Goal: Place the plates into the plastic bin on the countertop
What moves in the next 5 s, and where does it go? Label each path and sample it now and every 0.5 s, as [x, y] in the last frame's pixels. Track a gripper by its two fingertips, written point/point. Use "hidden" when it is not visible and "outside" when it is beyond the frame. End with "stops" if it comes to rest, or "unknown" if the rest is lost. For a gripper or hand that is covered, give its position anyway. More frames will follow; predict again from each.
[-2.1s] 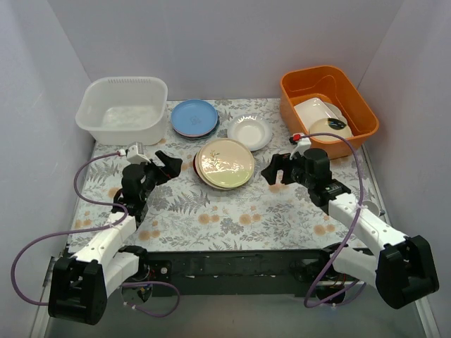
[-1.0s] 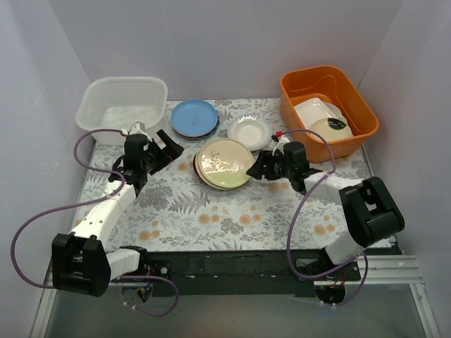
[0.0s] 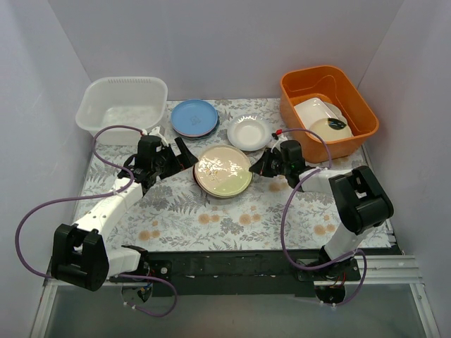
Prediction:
cream and green plate: [223, 170] [224, 174] [225, 175] [227, 175] [228, 176] [229, 177] [231, 177] [233, 177] [235, 179] stops
robot's left gripper: [178, 169]/[197, 159] [181, 165]/[201, 157] [192, 170]/[210, 162] [197, 171]/[214, 164] [201, 175]/[219, 169] [204, 172]/[222, 167] [210, 171]/[223, 168] [212, 174]/[217, 172] [212, 176]/[216, 174] [213, 176]/[216, 175] [216, 174]/[218, 173]
robot's right gripper: [250, 169]/[250, 169] [252, 165]/[252, 165] [253, 168]/[253, 168] [255, 170]/[255, 170] [255, 170]/[255, 170] [255, 172]/[255, 172] [256, 173]/[256, 173] [258, 174]/[258, 174] [257, 174]/[257, 174] [253, 172]/[259, 172] [253, 161]/[268, 160]

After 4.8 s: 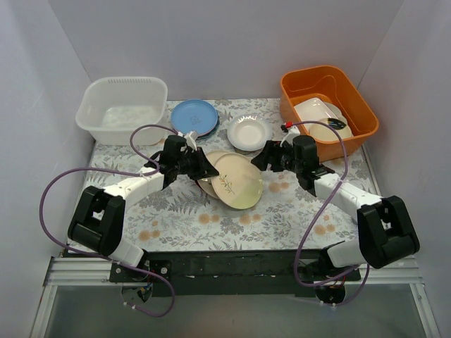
cream and green plate: [237, 181] [235, 180] [234, 180] [232, 183] [232, 185] [232, 186] [233, 183] [235, 177] [239, 168] [228, 154] [207, 134]
robot's left gripper: [216, 173]/[218, 173] [215, 173]/[217, 172] [214, 175]/[216, 174] [213, 176]/[216, 175] [215, 181]/[221, 179] [222, 182]/[224, 181] [221, 182]/[223, 181] [222, 177]/[224, 175] [228, 166]/[230, 165] [216, 153]/[218, 151] [195, 136]/[196, 134]
robot's right gripper: [252, 160]/[265, 160] [254, 174]/[269, 174] [253, 189]/[261, 191] [255, 190]/[255, 190] [254, 190]/[254, 190] [257, 189]/[257, 189] [248, 177]/[259, 179] [252, 176]/[266, 176] [258, 176]/[274, 175] [258, 178]/[274, 178] [256, 182]/[272, 181]

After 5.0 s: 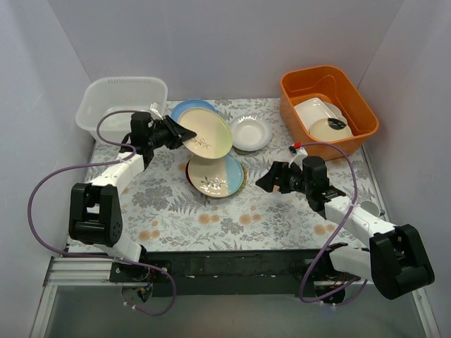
cream and green plate: [205, 133] [189, 110] [163, 99] [150, 91] [138, 88] [123, 92] [125, 98] [130, 104] [133, 109] stops
robot's left gripper: [194, 135]/[195, 133] [179, 115]/[180, 112] [154, 105]/[155, 102] [141, 96]/[142, 93] [134, 96]/[134, 93] [116, 98]/[117, 95] [119, 104]/[119, 101] [127, 105]/[128, 103] [132, 114]/[133, 111] [132, 114]/[133, 111] [127, 115]/[132, 106]

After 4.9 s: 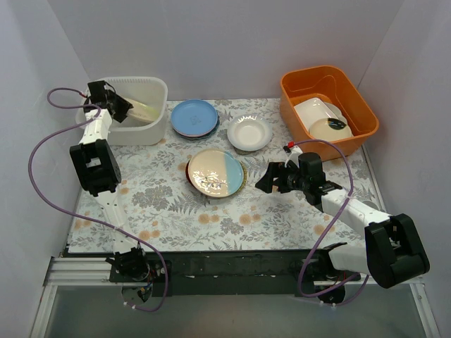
cream and green plate: [134, 111] [135, 113] [135, 116] [135, 118] [135, 120] stops
robot's left gripper: [128, 114]/[132, 108] [125, 121]/[133, 110] [123, 128]/[132, 117] [120, 129]/[131, 118] [113, 128]/[128, 117] [111, 109]/[131, 95] [136, 108]/[157, 94] [162, 131]/[181, 121] [184, 163]/[201, 154] [184, 166]/[201, 157] [183, 172]/[199, 163]
robot's right gripper: [256, 184]/[272, 183] [256, 184]/[272, 183] [256, 187]/[272, 185] [257, 188]/[272, 186] [255, 189]/[270, 187] [255, 189]/[270, 187] [255, 189]/[270, 187] [253, 190]/[268, 188] [254, 188]/[269, 186] [254, 190]/[270, 189] [249, 191]/[264, 190]

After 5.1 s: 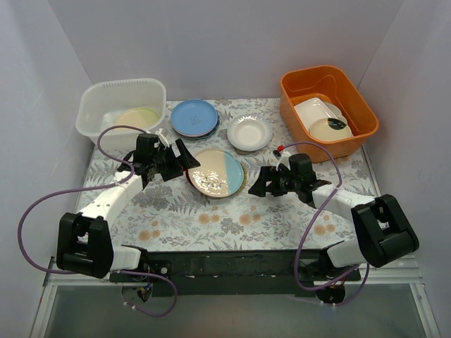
robot's left gripper: [183, 173]/[200, 164] [188, 171]/[202, 163] [187, 175]/[202, 167] [189, 175]/[203, 167] [192, 178]/[205, 170] [192, 179]/[204, 171] [195, 177]/[206, 170] [197, 177]/[208, 170] [196, 177]/[208, 171] [198, 177]/[207, 172] [204, 173]/[206, 172]
robot's right gripper: [249, 191]/[264, 189] [250, 189]/[265, 187] [248, 190]/[263, 189] [247, 186]/[261, 184] [247, 182]/[259, 182] [243, 178]/[251, 178] [242, 176]/[248, 176] [241, 176]/[247, 177] [242, 175]/[245, 175] [240, 176]/[242, 176] [238, 175]/[240, 175]

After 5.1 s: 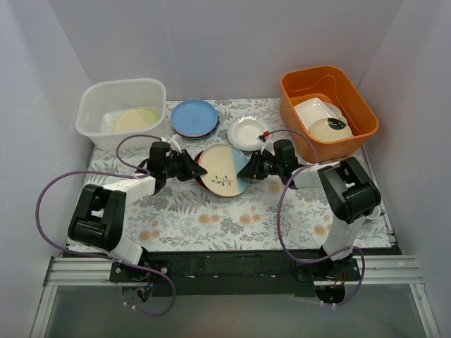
cream and blue plate: [225, 170] [224, 171] [225, 173] [225, 173] [224, 166] [225, 168] [219, 164] [216, 150] [215, 142] [207, 130] [200, 123]
robot's left gripper: [205, 173]/[206, 172] [204, 174]/[206, 173] [205, 175]/[207, 174] [206, 175]/[208, 174] [203, 169]/[205, 168] [204, 171]/[206, 169] [200, 166]/[202, 165] [194, 153]/[196, 152] [195, 147]/[197, 145] [185, 137]/[187, 135] [181, 126]/[182, 123]
robot's right gripper: [237, 175]/[239, 175] [235, 177]/[238, 177] [237, 174]/[243, 174] [239, 170]/[250, 169] [238, 171]/[249, 170] [242, 171]/[254, 169] [241, 172]/[253, 171] [241, 175]/[252, 174] [244, 181]/[256, 179] [241, 182]/[252, 181] [241, 181]/[252, 180]

